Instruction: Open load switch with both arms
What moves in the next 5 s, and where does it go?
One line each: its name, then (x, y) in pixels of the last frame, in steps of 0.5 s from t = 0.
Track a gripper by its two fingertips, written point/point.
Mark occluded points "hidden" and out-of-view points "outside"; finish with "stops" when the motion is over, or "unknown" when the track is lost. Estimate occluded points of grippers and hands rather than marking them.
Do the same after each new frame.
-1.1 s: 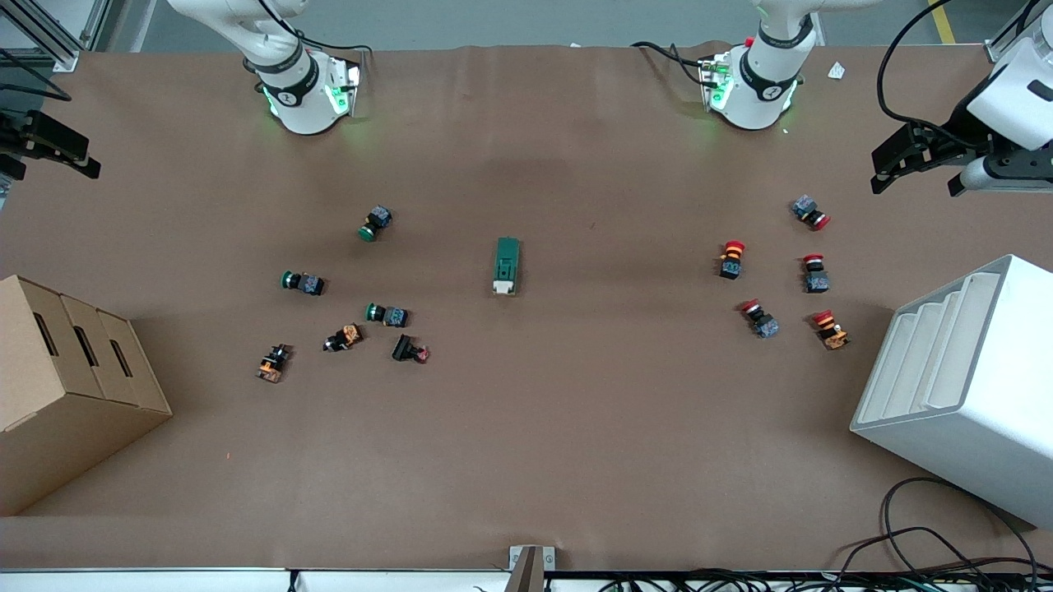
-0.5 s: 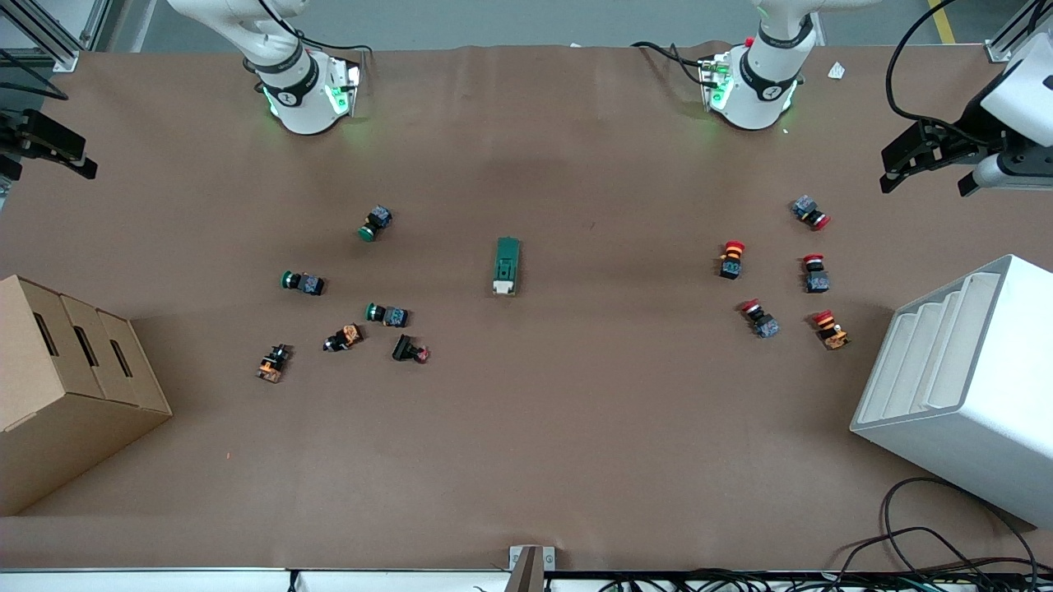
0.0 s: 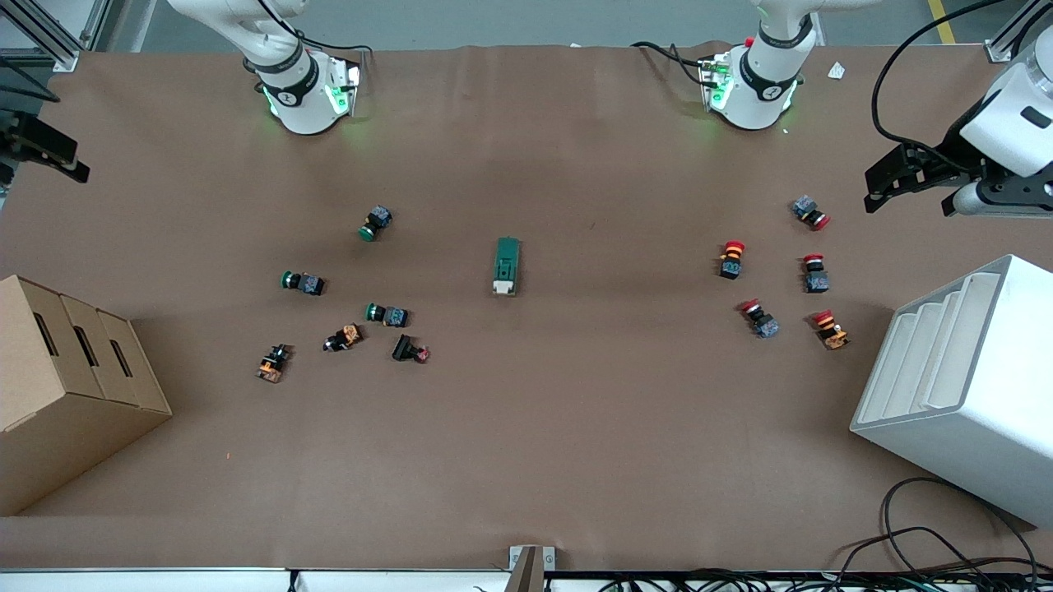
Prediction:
robot's left gripper: (874, 205)/(946, 208) (814, 208)/(882, 204) (700, 201)/(763, 198) (614, 192)/(671, 191) (561, 151)/(611, 147) (538, 149)/(585, 146) (517, 160)/(561, 161) (505, 170)/(546, 171) (496, 187)/(537, 185) (499, 200)/(539, 199) (494, 210)/(533, 210)
robot's right gripper: (15, 179)/(86, 177) (50, 232)/(115, 231) (101, 265)/(159, 270) (215, 255)/(265, 280) (348, 265)/(381, 303) (430, 273)/(448, 314) (471, 279)/(482, 320) (496, 263)/(505, 304) (495, 249)/(504, 290) (491, 232)/(502, 273) (491, 221)/(503, 262)

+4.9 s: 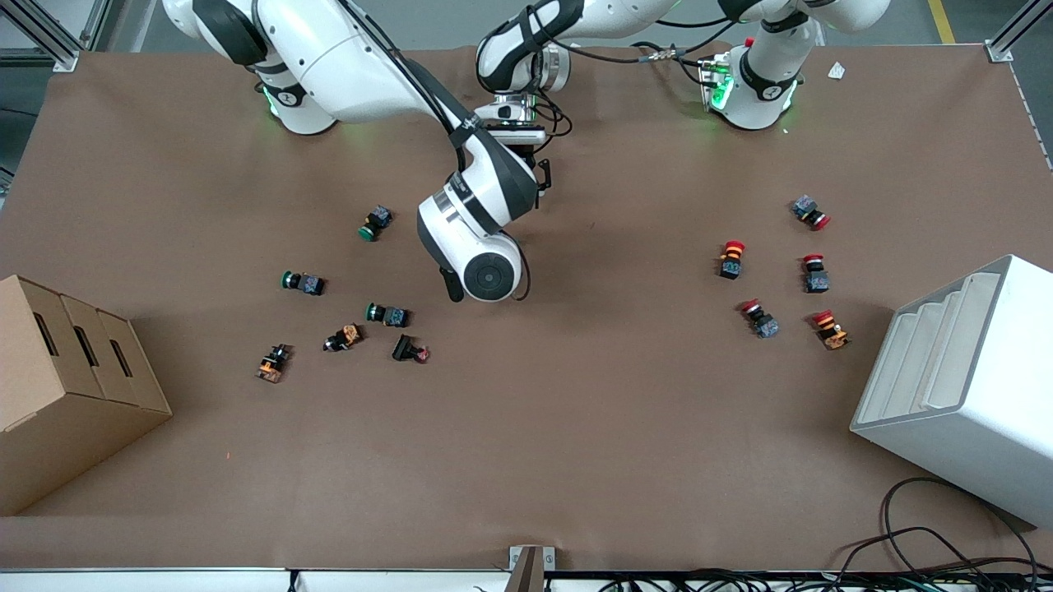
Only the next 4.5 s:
robot's left gripper: (496, 209)/(535, 209) (492, 218)/(531, 220) (494, 226)/(533, 228) (494, 226)/(533, 228) (492, 227)/(531, 229) (490, 221)/(530, 217) (483, 215)/(527, 203) (539, 251)/(591, 230) (671, 265)/(734, 243) (850, 247)/(921, 236)
robot's right gripper: (491, 223)/(503, 264) (491, 212)/(503, 253) (490, 208)/(503, 248) (490, 206)/(502, 246) (468, 223)/(485, 263) (350, 277)/(388, 309) (209, 311)/(263, 320) (107, 298)/(165, 299) (89, 291)/(150, 291) (94, 291)/(157, 287)

